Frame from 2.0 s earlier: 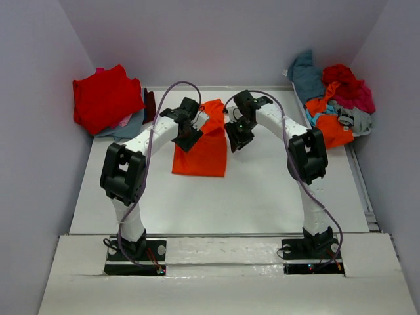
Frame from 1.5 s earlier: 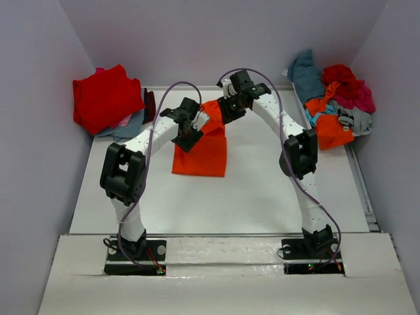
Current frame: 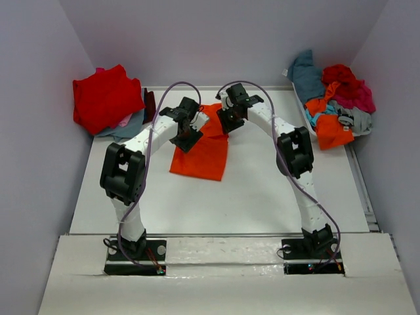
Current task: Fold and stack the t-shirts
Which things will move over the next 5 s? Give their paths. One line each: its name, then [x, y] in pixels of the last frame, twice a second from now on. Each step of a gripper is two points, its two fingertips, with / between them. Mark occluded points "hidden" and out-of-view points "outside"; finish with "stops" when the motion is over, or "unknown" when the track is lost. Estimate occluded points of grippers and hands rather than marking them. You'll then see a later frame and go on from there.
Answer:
robot's left gripper: [174, 142]/[185, 152] [174, 143]/[185, 152] [174, 143]/[185, 152] [174, 144]/[185, 153] [175, 144]/[185, 153] [175, 145]/[185, 154] [175, 150]/[186, 159] [165, 158]/[176, 166] [171, 164]/[181, 171] [163, 163]/[174, 169] [164, 165]/[175, 170]
robot's right gripper: [224, 133]/[229, 130] [225, 136]/[231, 133] [225, 140]/[231, 137] [223, 133]/[229, 130] [222, 135]/[228, 132] [223, 139]/[229, 136] [225, 140]/[231, 137] [230, 162]/[236, 160] [226, 168]/[231, 167] [225, 173]/[230, 172] [215, 174]/[220, 173]

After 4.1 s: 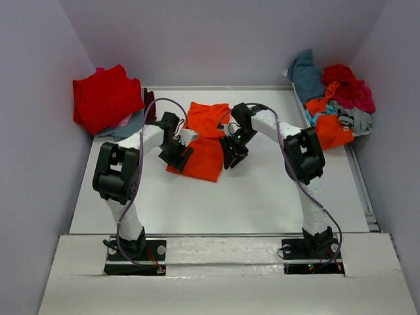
robot's left gripper: [172, 165]/[182, 172] [162, 163]/[173, 169] [165, 165]/[175, 170] [166, 165]/[176, 170] [165, 165]/[175, 171] [169, 169]/[178, 174] [176, 178]/[183, 180] stops
robot's right gripper: [225, 169]/[231, 168] [224, 173]/[230, 172] [213, 174]/[218, 173] [209, 176]/[214, 174] [208, 174]/[214, 171] [214, 179]/[219, 176] [215, 178]/[221, 175] [221, 170]/[228, 167] [226, 171]/[234, 168] [225, 178]/[233, 176] [221, 176]/[228, 175]

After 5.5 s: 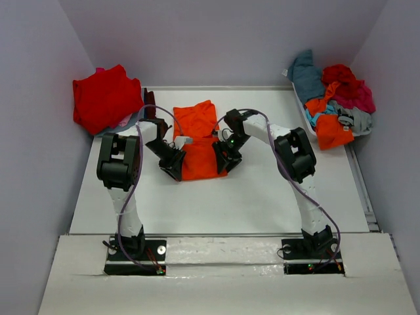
orange t-shirt: [199, 142] [199, 142] [199, 142] [202, 142] [207, 146] [210, 148] [209, 140] [209, 128] [209, 120] [209, 121] [208, 139]
robot's left gripper: [178, 179]/[181, 180] [179, 178]/[180, 178] [180, 178]/[180, 178] [186, 178]/[186, 178] [187, 177]/[187, 177] [187, 175]/[187, 175] [188, 156]/[188, 156] [186, 136]/[186, 136] [182, 116]/[182, 116] [180, 131]/[180, 131] [179, 159]/[179, 159]
robot's right gripper: [218, 174]/[225, 173] [221, 176]/[225, 175] [226, 174]/[226, 174] [229, 165]/[229, 165] [234, 166]/[234, 166] [238, 164]/[238, 164] [232, 145]/[232, 145] [231, 132]/[231, 132] [231, 118]/[231, 118] [231, 128]/[231, 128] [231, 157]/[231, 157]

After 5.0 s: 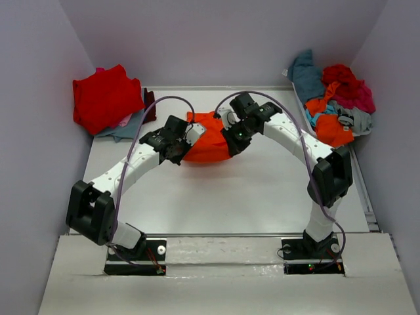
orange t-shirt: [207, 138] [213, 154] [216, 155] [217, 148] [219, 138] [218, 135] [216, 146] [218, 163] [217, 164] [217, 165] [217, 152]
robot's left gripper: [178, 157]/[178, 157] [187, 178]/[187, 178] [191, 168]/[191, 168] [192, 152]/[192, 152] [193, 135]/[193, 135] [194, 141]/[194, 141] [191, 161]/[191, 161] [191, 179]/[191, 179] [200, 159]/[200, 159] [199, 163]/[199, 163] [199, 149]/[199, 149]
robot's right gripper: [231, 155]/[231, 155] [236, 175]/[236, 175] [236, 172]/[236, 172] [234, 153]/[234, 153] [235, 135]/[235, 135] [234, 142]/[234, 142] [237, 163]/[237, 163] [239, 183]/[239, 183] [239, 172]/[239, 172] [240, 166]/[240, 166] [238, 152]/[238, 152]

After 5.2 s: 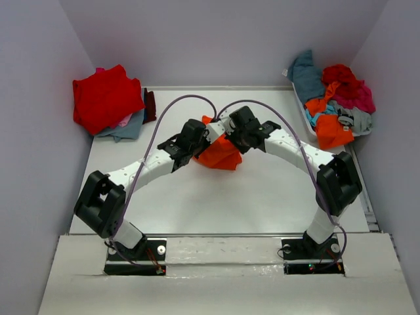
orange t-shirt: [218, 146] [219, 130] [219, 131] [218, 151] [221, 181] stops
robot's left gripper: [198, 142]/[198, 142] [196, 127]/[196, 127] [193, 143]/[193, 143] [190, 172]/[190, 172] [191, 183]/[193, 192] [194, 178]/[198, 187] [202, 147]/[207, 153] [205, 135]/[211, 139] [206, 143]/[211, 147] [205, 147]/[209, 151] [207, 161]/[210, 165]
robot's right gripper: [239, 146]/[239, 146] [241, 131]/[241, 131] [240, 146]/[240, 146] [239, 171]/[239, 171] [240, 197]/[244, 186] [239, 189]/[246, 178] [241, 140]/[252, 135] [242, 139]/[253, 136] [247, 147]/[256, 144] [245, 150]/[251, 149] [244, 159]/[249, 158]

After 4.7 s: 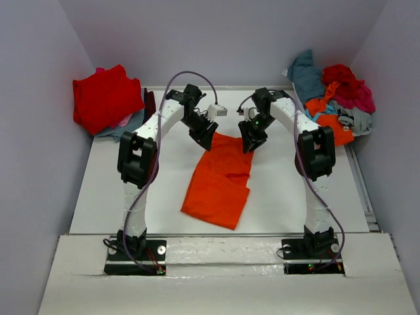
orange t-shirt: [220, 182] [220, 182] [220, 182] [220, 182] [220, 181] [221, 179] [220, 172] [219, 170] [223, 170] stops
robot's left gripper: [207, 147]/[211, 151] [199, 174]/[201, 179] [194, 177]/[195, 182] [200, 163]/[201, 170] [214, 175]/[214, 181] [218, 183]/[218, 188] [217, 174]/[219, 179] [215, 173]/[217, 176] [221, 178]/[222, 182] [223, 165]/[225, 170] [203, 157]/[205, 162]
robot's right gripper: [244, 153]/[250, 152] [244, 161]/[249, 160] [243, 161]/[249, 160] [243, 161]/[249, 160] [242, 158]/[248, 157] [241, 155]/[246, 154] [239, 149]/[244, 147] [238, 146]/[245, 144] [237, 143]/[245, 141] [239, 143]/[248, 140] [242, 146]/[252, 142]

